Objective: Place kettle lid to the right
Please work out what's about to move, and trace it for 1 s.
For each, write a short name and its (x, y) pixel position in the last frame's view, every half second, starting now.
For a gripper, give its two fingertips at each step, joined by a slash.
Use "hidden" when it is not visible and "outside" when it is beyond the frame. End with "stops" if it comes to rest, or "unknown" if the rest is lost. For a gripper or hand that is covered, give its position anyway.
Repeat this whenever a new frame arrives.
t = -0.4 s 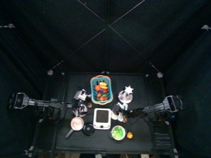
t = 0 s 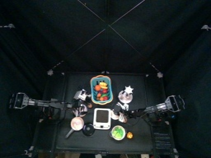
robot's right gripper: (117, 117)/(118, 112) (128, 122)/(130, 117) (131, 121)/(133, 117)

